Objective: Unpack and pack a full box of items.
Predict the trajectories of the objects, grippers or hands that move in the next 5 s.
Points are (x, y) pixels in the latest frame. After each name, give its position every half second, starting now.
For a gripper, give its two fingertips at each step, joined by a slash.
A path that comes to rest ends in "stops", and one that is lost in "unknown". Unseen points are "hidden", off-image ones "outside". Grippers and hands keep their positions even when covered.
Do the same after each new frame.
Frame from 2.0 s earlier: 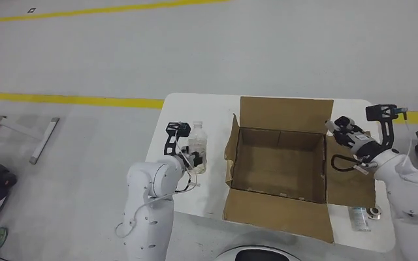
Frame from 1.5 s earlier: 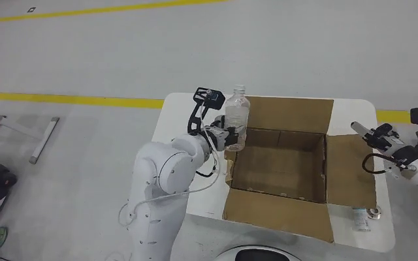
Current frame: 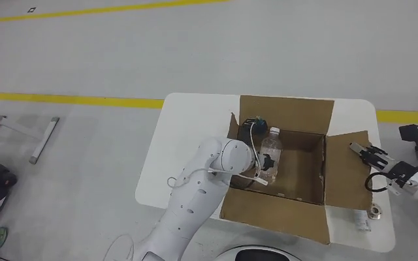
cardboard box: (279, 167) (277, 167) (273, 166) (272, 164) stops
clear plastic bottle: (270, 157) (256, 158) (247, 162) (242, 164) stops
small white spray bottle: (360, 213) (360, 213) (360, 213) (360, 213) (360, 213) (360, 213) (360, 213) (360, 213) (358, 213) (353, 213) (351, 213)
left gripper: (265, 158)/(278, 162) (252, 159)/(266, 163) (242, 162)/(256, 166) (239, 157)/(265, 164) (244, 149)/(275, 160) (247, 147)/(280, 159) (251, 150)/(283, 162) stops
right gripper: (350, 144)/(370, 147) (350, 142)/(371, 145) (346, 140)/(368, 143) (345, 140)/(366, 143) (344, 136)/(364, 136) (366, 160)/(381, 162) (379, 184)/(390, 180) (367, 210)/(382, 198) (355, 213)/(370, 202) (349, 211)/(364, 202) (345, 209)/(358, 205)

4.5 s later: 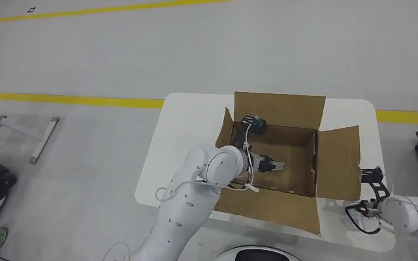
small white spray bottle: (353, 213) (351, 213) (353, 209) (365, 188) (377, 167) (336, 163) (295, 163) (270, 165) (265, 168) stops
left gripper: (251, 151)/(284, 166) (250, 151)/(283, 166) (247, 148)/(281, 163) (236, 133)/(271, 147) (224, 118)/(261, 132) (214, 116)/(251, 128) (190, 119)/(227, 124) (180, 120)/(217, 123) stops
right gripper: (349, 211)/(364, 202) (345, 209)/(358, 205) (346, 205)/(358, 201) (358, 184)/(367, 179) (369, 163)/(376, 157) (329, 160)/(335, 154) (289, 161)/(294, 156) (265, 164)/(271, 160) (259, 166)/(270, 161) (285, 150)/(294, 144) (354, 139)/(362, 130)

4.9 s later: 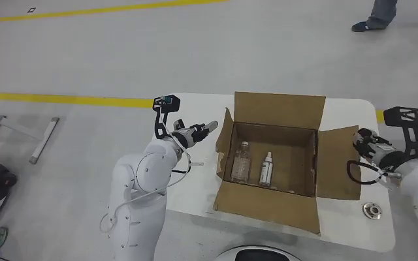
round metal flange: (372, 211) (372, 211) (372, 211) (372, 210) (372, 210) (372, 210) (371, 210) (368, 199) (362, 162) (332, 148) (293, 157)
right gripper: (354, 139)/(362, 130) outside (371, 213)/(379, 206) (368, 213)/(374, 205) (367, 212)/(372, 205) (366, 212)/(371, 206) (365, 211)/(371, 205) (363, 201)/(368, 194) (356, 166)/(363, 157) (327, 152)/(334, 143) (289, 161)/(295, 153)

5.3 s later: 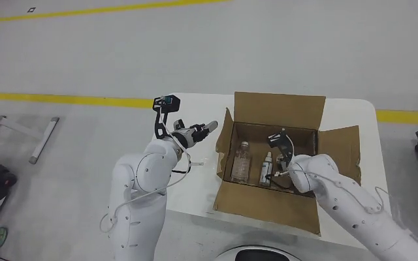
left gripper: (180, 120)/(217, 123) (180, 120)/(217, 123) (180, 120)/(217, 123) (180, 120)/(217, 123) (180, 120)/(217, 123) (181, 122)/(217, 125) (195, 129)/(209, 133) (220, 134)/(227, 139) (243, 140)/(247, 145) (243, 146)/(249, 153) (242, 145)/(247, 152)
right gripper: (279, 164)/(284, 157) (276, 166)/(282, 157) (327, 125)/(334, 119) (384, 150)/(393, 143) (353, 162)/(359, 156) (305, 167)/(310, 161) (302, 161)/(307, 154) (319, 149)/(325, 143) (334, 134)/(341, 128) (326, 112)/(334, 107) (316, 115)/(324, 108)

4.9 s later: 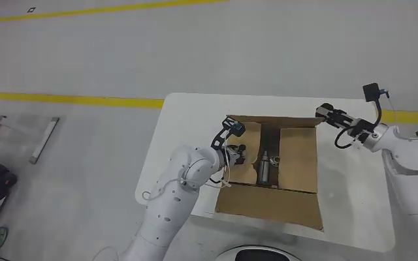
cardboard box: (271, 166) (271, 169) (271, 170) (271, 170) (271, 170) (273, 169) (274, 165) (274, 158) stops
left gripper: (242, 146)/(248, 153) (217, 141)/(236, 154) (196, 147)/(226, 163) (193, 158)/(222, 179) (194, 178)/(219, 201) (203, 190)/(226, 215) (211, 177)/(235, 201) (212, 157)/(238, 179) (205, 154)/(233, 173) (197, 153)/(226, 170) (188, 158)/(218, 173)
right gripper: (316, 111)/(324, 105) (314, 128)/(320, 122) (306, 141)/(313, 134) (301, 145)/(308, 138) (300, 146)/(307, 139) (301, 146)/(307, 140) (301, 144)/(308, 139) (300, 143)/(307, 137) (291, 143)/(298, 138) (282, 149)/(289, 144) (282, 152)/(288, 146)

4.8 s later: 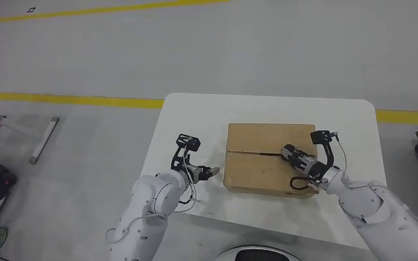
clear tape strip: (212, 161) (212, 161) (214, 161) (216, 158) (217, 150) (223, 144) (232, 140) (241, 140) (250, 147) (259, 149) (261, 150)
left gripper: (189, 155)/(219, 170) (186, 163)/(216, 178) (198, 160)/(222, 169) (206, 154)/(224, 158) (211, 145)/(220, 143) (221, 137)/(226, 134) (235, 130)/(240, 127) (253, 130)/(257, 128) (266, 139)/(272, 138) (284, 144)/(289, 142) (291, 143)/(296, 142)
right gripper: (281, 151)/(288, 146) (282, 153)/(289, 147) (283, 151)/(290, 146) (283, 151)/(290, 145) (281, 152)/(288, 146) (281, 152)/(287, 147) (281, 153)/(287, 147) (289, 148)/(296, 143) (330, 132)/(338, 127) (342, 134)/(351, 129) (346, 134)/(357, 128)

